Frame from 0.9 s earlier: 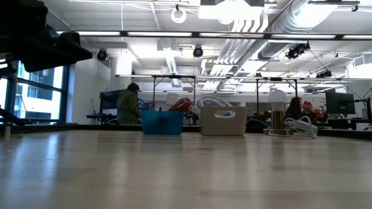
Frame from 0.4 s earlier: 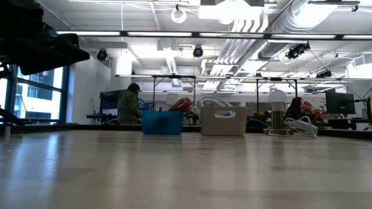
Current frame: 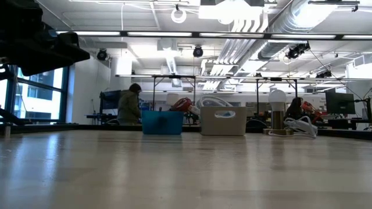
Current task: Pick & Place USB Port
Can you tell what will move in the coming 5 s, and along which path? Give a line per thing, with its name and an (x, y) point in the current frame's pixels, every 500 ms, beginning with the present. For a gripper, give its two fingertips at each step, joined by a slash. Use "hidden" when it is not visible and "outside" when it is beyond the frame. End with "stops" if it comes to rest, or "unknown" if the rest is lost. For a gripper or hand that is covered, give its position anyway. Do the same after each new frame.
robot's right gripper: outside outside outside (297, 2)/(296, 7) (294, 27)/(295, 31) (290, 42)/(290, 45) (288, 46)/(287, 50) (284, 55)/(282, 59) (284, 60)/(282, 63) stops

